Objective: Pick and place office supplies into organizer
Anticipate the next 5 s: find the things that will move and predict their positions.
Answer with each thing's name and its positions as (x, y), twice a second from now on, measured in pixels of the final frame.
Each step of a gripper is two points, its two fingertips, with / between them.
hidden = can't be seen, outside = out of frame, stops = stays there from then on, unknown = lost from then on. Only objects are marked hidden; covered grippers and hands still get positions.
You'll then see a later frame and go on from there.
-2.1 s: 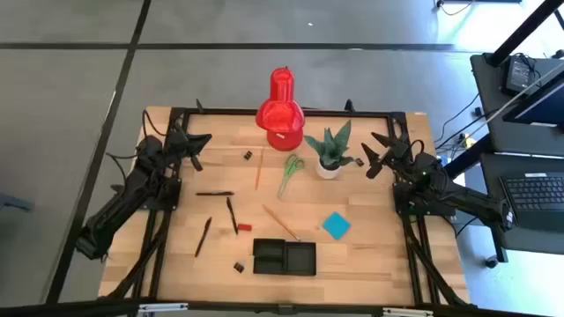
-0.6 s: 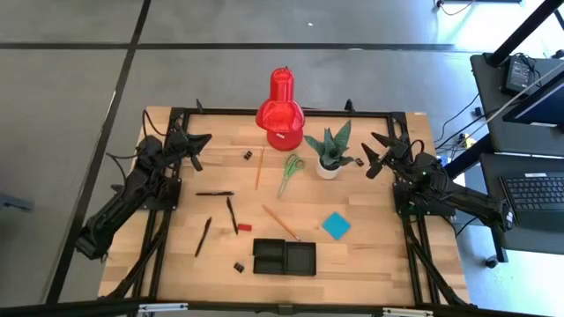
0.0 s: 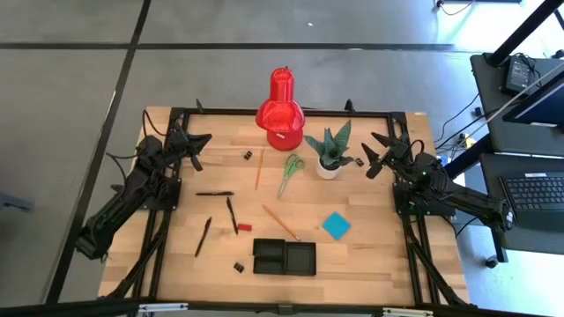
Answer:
robot's left gripper: (212, 136)/(212, 136) (212, 136)/(212, 136) (212, 136)/(212, 136) (212, 136)/(212, 136) (212, 136)/(212, 136) (212, 136)/(212, 136) (212, 136)/(212, 136) (212, 136)/(212, 136) (213, 138)/(215, 143) (221, 143)/(223, 146) (229, 145)/(232, 148)

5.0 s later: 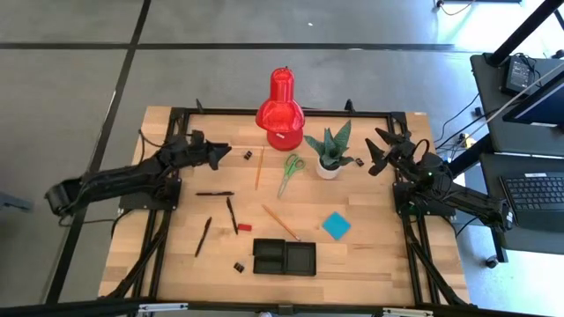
black binder clip: (248, 155) (248, 155) (248, 155) (248, 155) (248, 155) (248, 154) (251, 152) (259, 154) (269, 175) (273, 215) (280, 254)
robot's left gripper: (229, 145)/(232, 148) (243, 147)/(247, 151) (249, 146)/(253, 148) (245, 149)/(250, 152) (245, 153)/(250, 155) (247, 153)/(249, 154) (249, 151)/(250, 151) (259, 145)/(259, 145) (268, 172)/(268, 172) (268, 221)/(268, 221) (280, 266)/(280, 266)

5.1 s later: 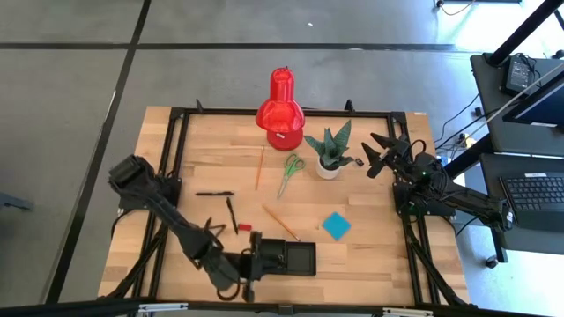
black binder clip: (281, 262) (276, 262) (271, 263) (265, 263) stops
robot's left gripper: (280, 267)/(280, 267) (275, 273)/(275, 273) (269, 269)/(269, 269) (267, 270)/(267, 271) (266, 271)/(266, 272) (267, 269)/(267, 273) (259, 275)/(258, 281) (240, 263)/(240, 270) (242, 253)/(243, 260) (239, 252)/(240, 262) (230, 239)/(232, 248)

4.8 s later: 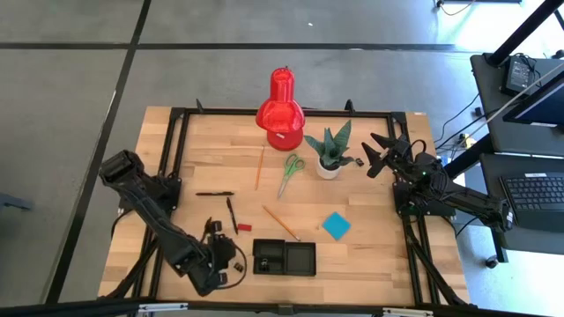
robot's left gripper: (233, 244)/(234, 254) (237, 251)/(237, 260) (238, 248)/(238, 256) (243, 253)/(242, 261) (243, 261)/(242, 269) (243, 262)/(241, 270) (244, 263)/(242, 271) (244, 264)/(243, 270) stops

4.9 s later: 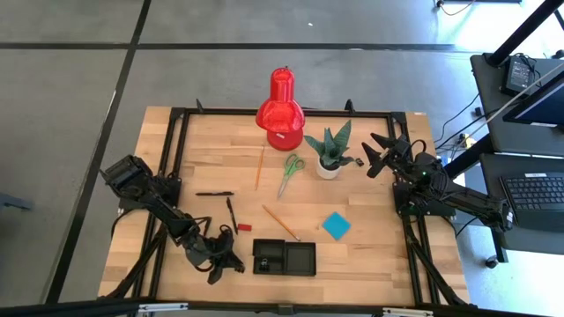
black binder clip: (240, 268) (243, 267) (250, 269) (259, 269) (264, 269) stops
robot's left gripper: (243, 265)/(243, 266) (245, 265)/(245, 265) (250, 268)/(250, 268) (260, 269)/(260, 269) (266, 268)/(266, 268) (266, 269)/(266, 270) (266, 268)/(265, 273) (259, 264)/(258, 269) (249, 234)/(249, 240) (245, 219)/(246, 229) (245, 218)/(245, 227)

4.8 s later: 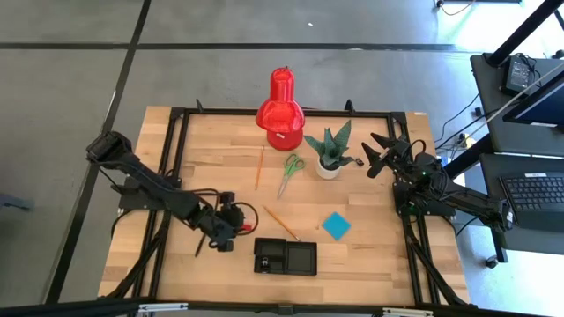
red eraser: (244, 227) (244, 227) hidden hidden hidden hidden (245, 257) (256, 272) (263, 280) (266, 270) (267, 265)
robot's left gripper: (245, 219)/(245, 228) (245, 220)/(244, 229) (245, 222)/(245, 230) (246, 222)/(245, 228) (247, 227)/(247, 231) (243, 233)/(243, 237) (245, 261)/(244, 265) (257, 266)/(256, 270) (264, 278)/(263, 282) (267, 267)/(267, 271) (266, 264)/(266, 268)

